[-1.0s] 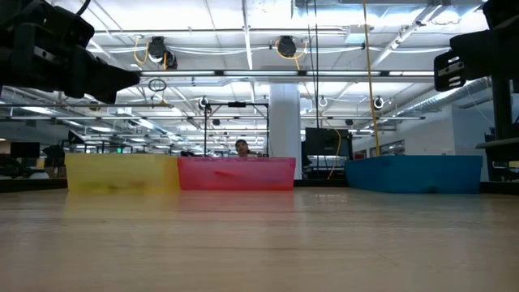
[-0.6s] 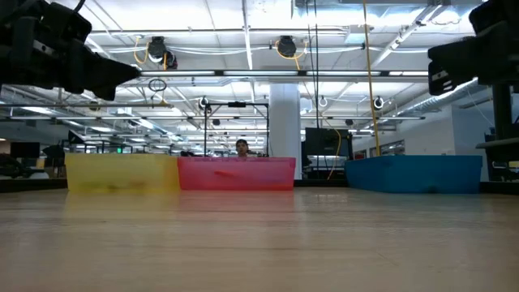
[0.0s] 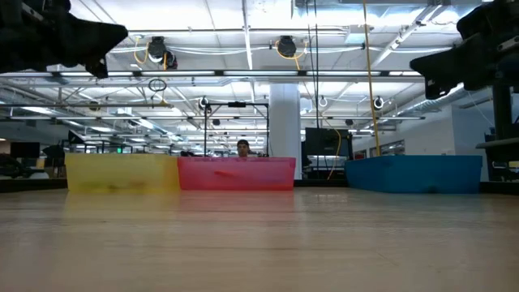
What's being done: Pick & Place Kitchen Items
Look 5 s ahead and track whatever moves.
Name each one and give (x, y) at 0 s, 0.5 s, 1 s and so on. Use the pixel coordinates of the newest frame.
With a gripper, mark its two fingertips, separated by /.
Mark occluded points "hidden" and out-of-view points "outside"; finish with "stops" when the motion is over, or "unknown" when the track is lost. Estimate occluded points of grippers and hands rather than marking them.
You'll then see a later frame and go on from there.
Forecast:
robot's left gripper: (127, 32)/(125, 30) (116, 11)/(114, 9) (112, 5)/(110, 2) (117, 22)/(115, 20) (119, 31)/(116, 29) (120, 48)/(118, 46) stops
robot's right gripper: (416, 77)/(416, 77) (405, 84)/(405, 84) (401, 86)/(401, 86) stops

